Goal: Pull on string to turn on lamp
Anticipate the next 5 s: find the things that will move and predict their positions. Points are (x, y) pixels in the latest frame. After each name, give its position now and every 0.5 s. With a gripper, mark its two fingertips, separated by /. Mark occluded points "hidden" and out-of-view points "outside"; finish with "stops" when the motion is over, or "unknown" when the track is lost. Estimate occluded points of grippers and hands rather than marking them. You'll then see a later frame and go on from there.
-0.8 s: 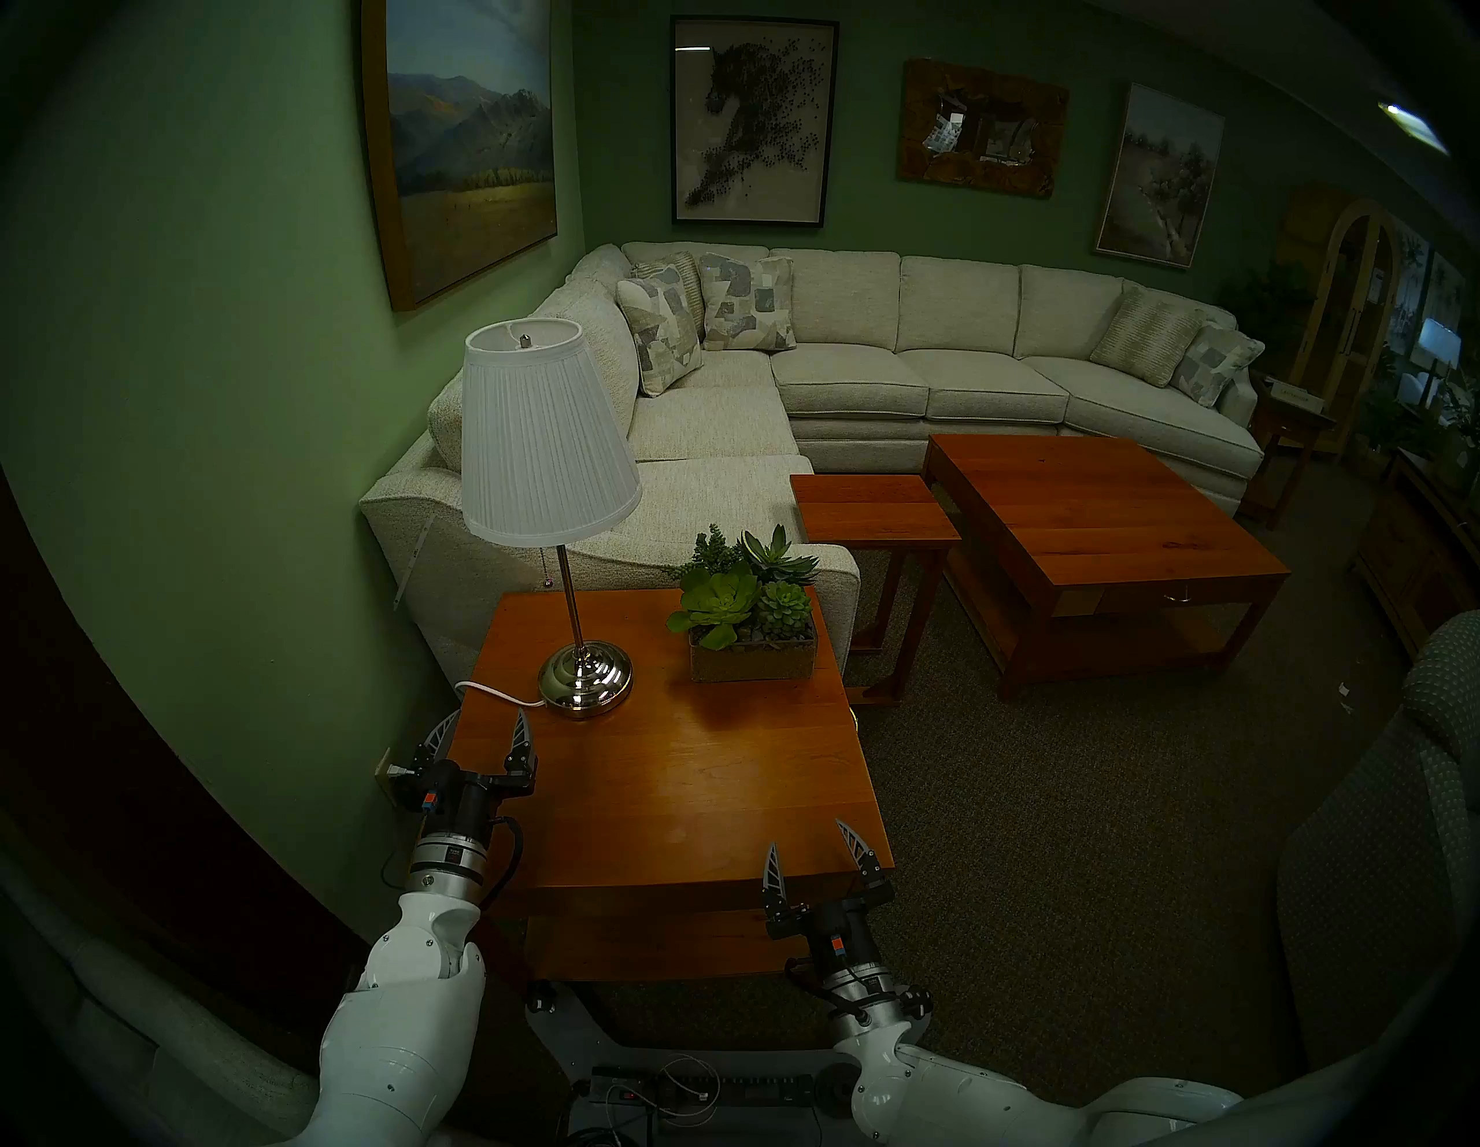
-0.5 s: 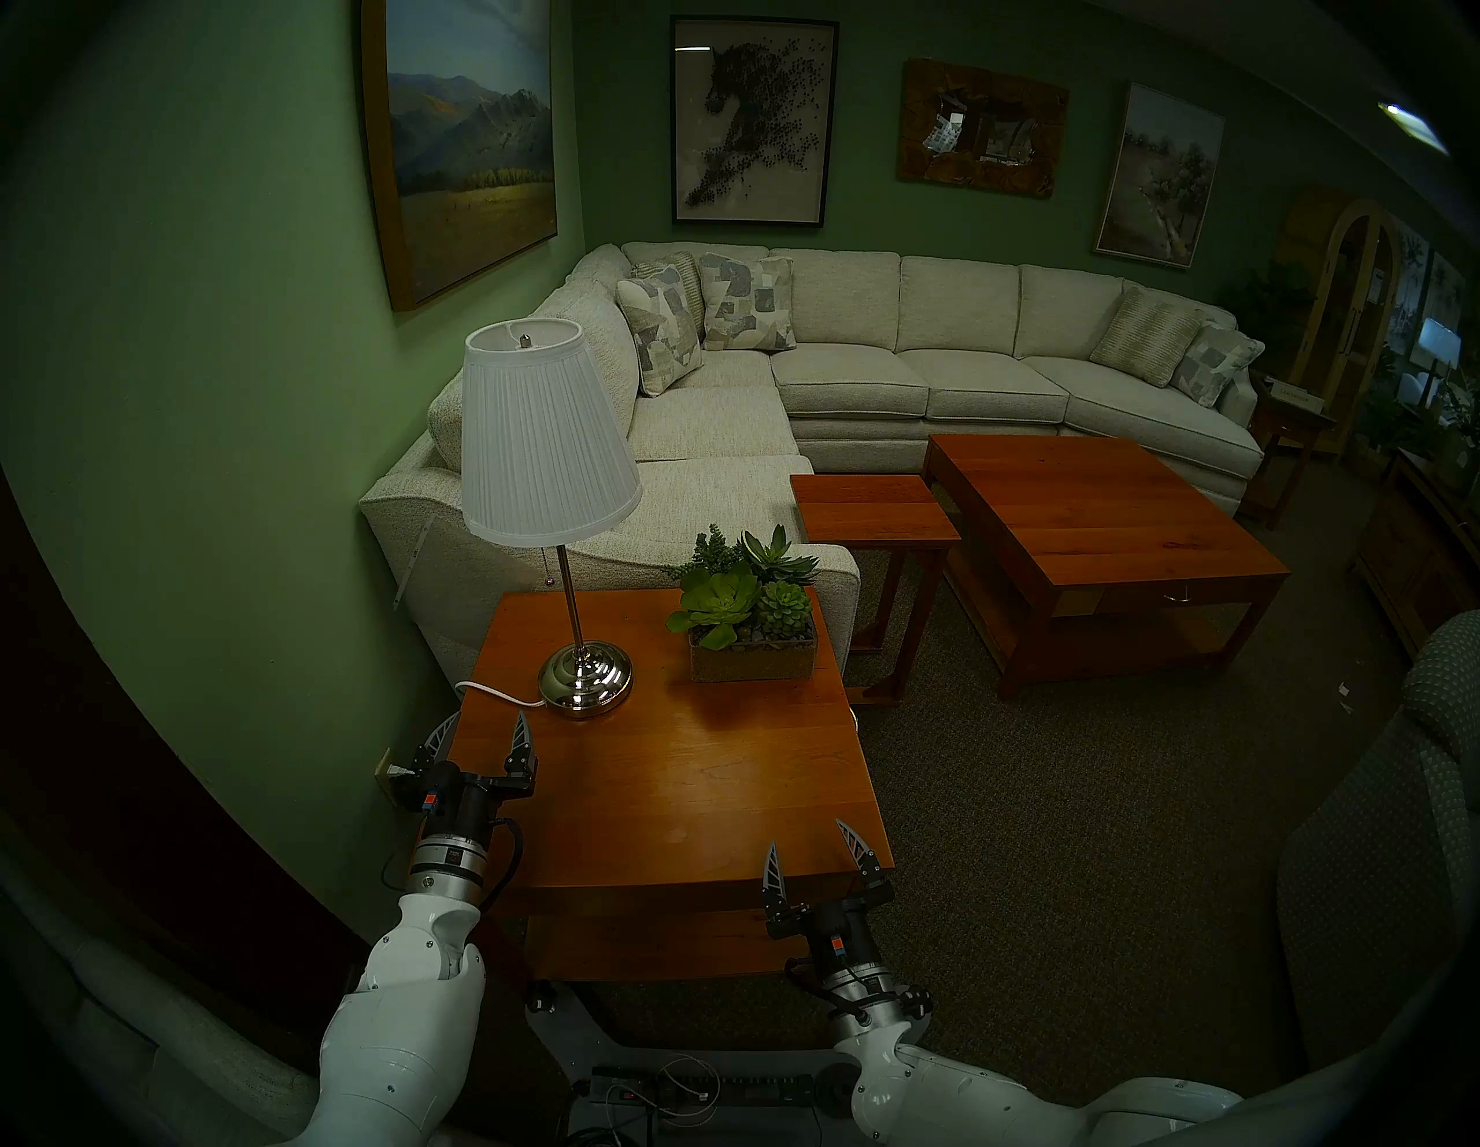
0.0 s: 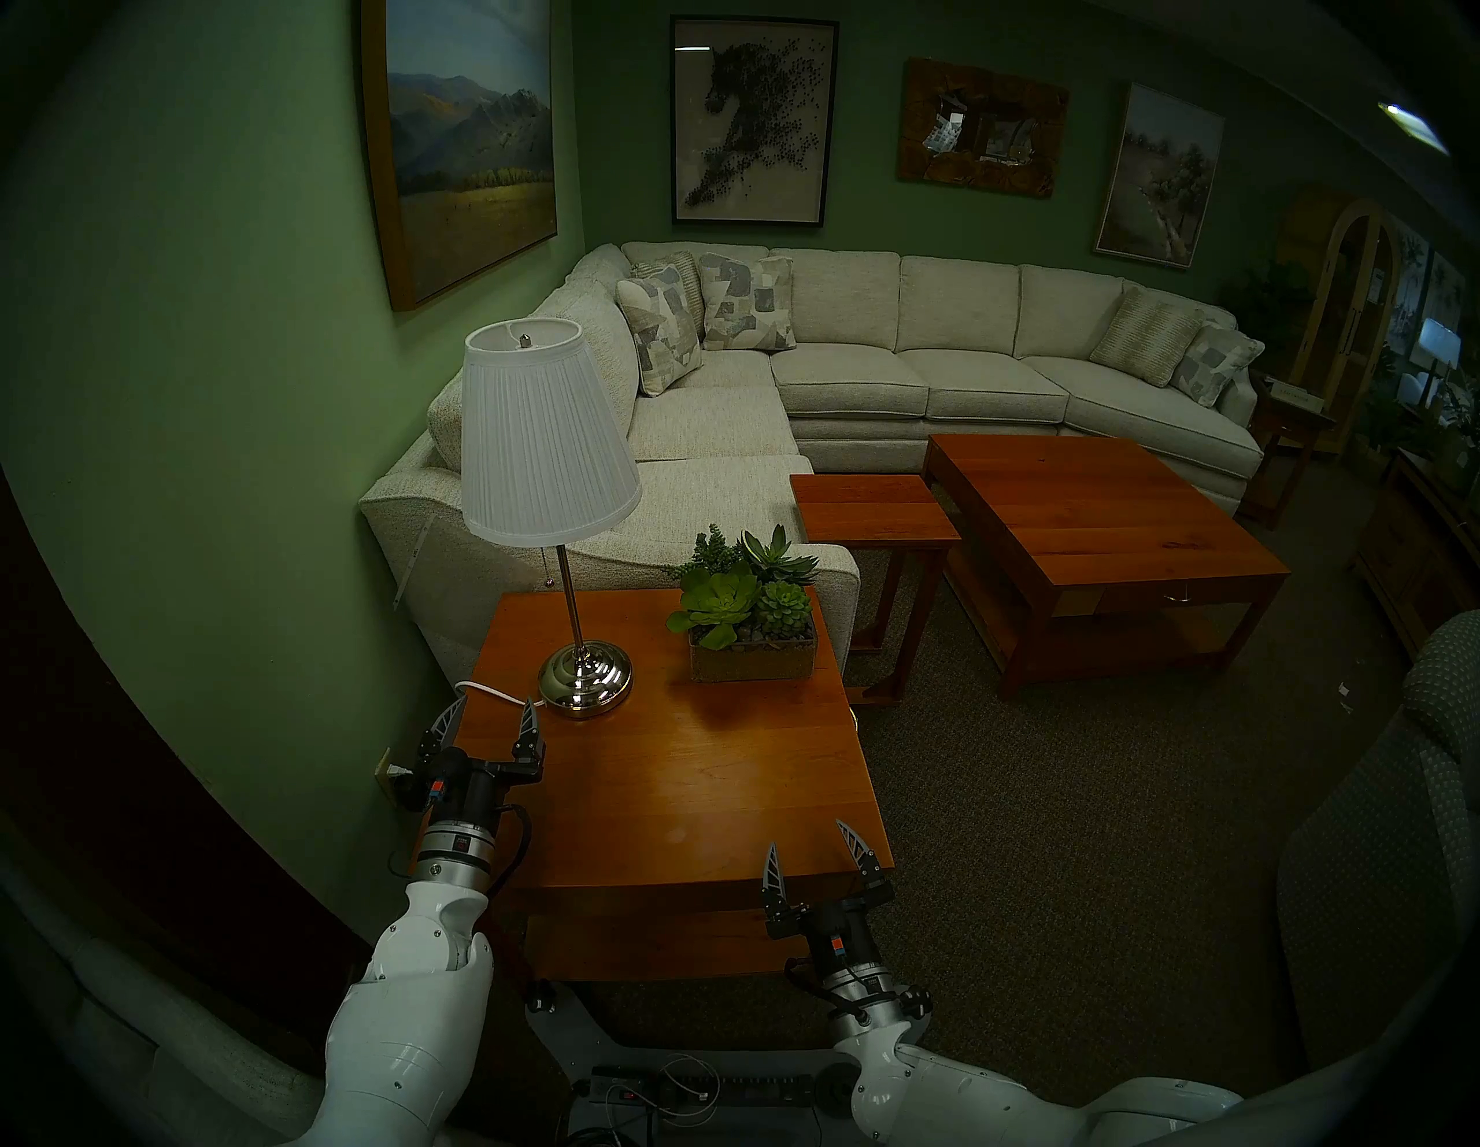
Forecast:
robot's left gripper: (455, 724)/(517, 723) (467, 669)/(529, 668) (477, 637)/(536, 635) (482, 616)/(541, 614) (485, 593)/(544, 591) (483, 581)/(541, 579) (486, 573)/(543, 570) (525, 565)/(539, 565) (534, 588)/(536, 588) (540, 598)/(542, 598) (531, 584)/(534, 583)

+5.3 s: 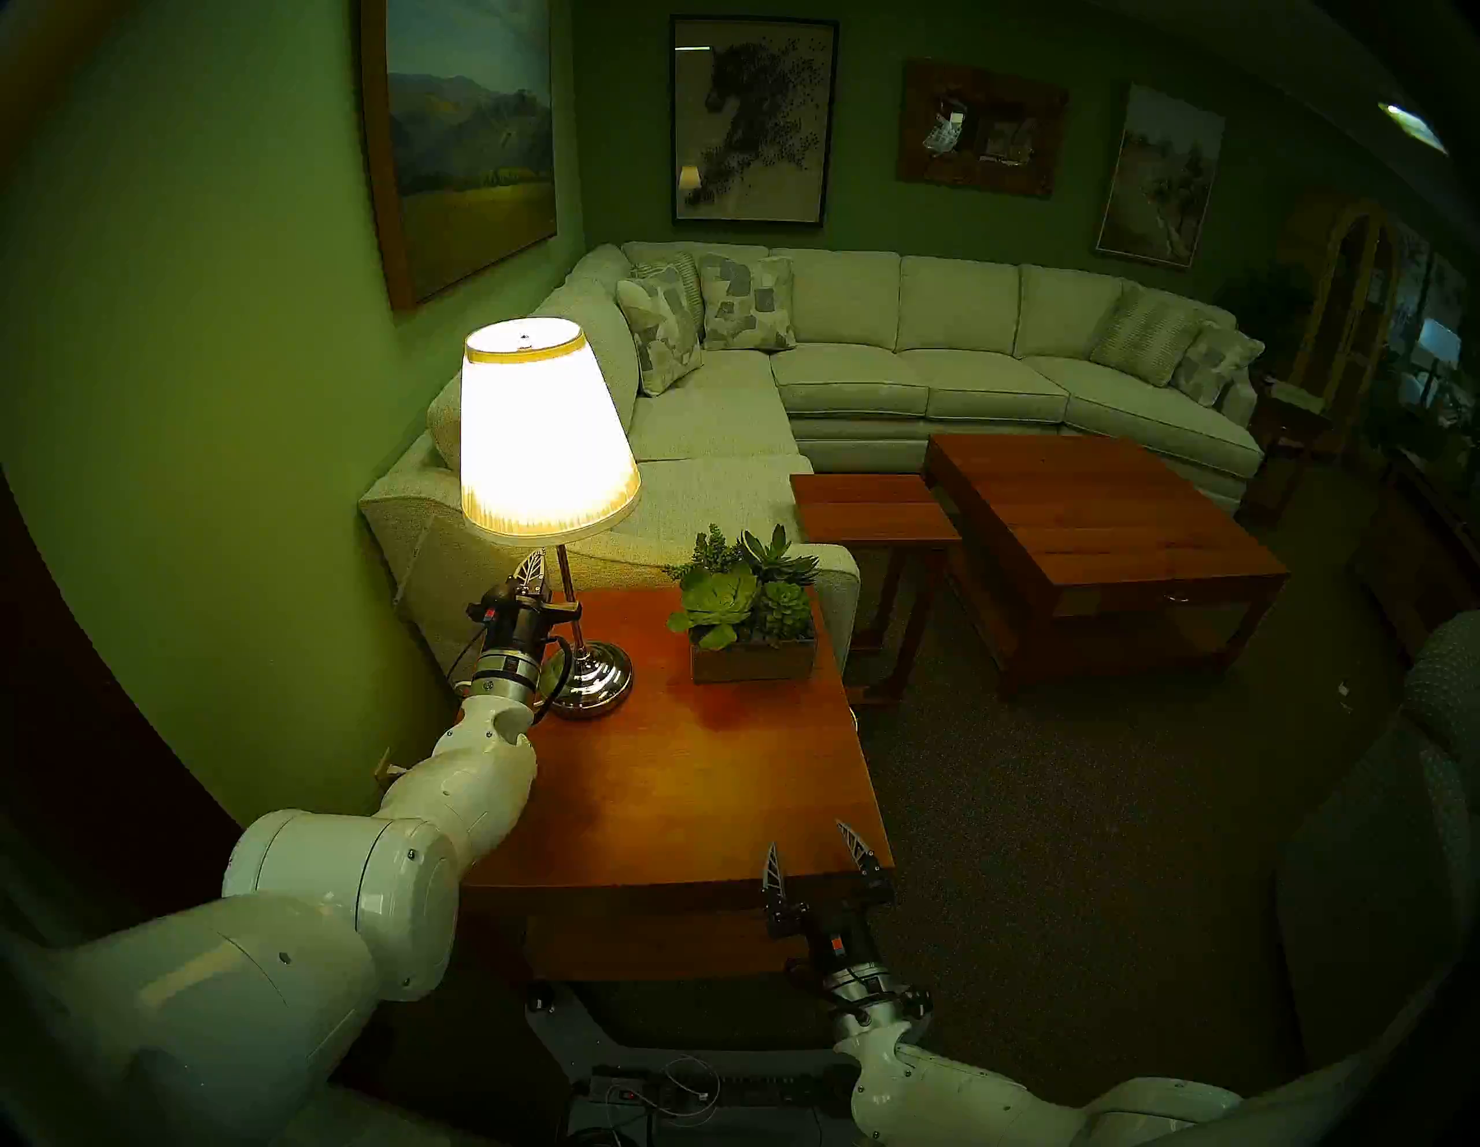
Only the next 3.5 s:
robot's left gripper: (529, 572)/(531, 571) (517, 563)/(540, 562) (507, 580)/(538, 579) (482, 610)/(520, 609) (465, 659)/(512, 658) (455, 702)/(514, 699) (463, 722)/(522, 719) (447, 717)/(507, 714)

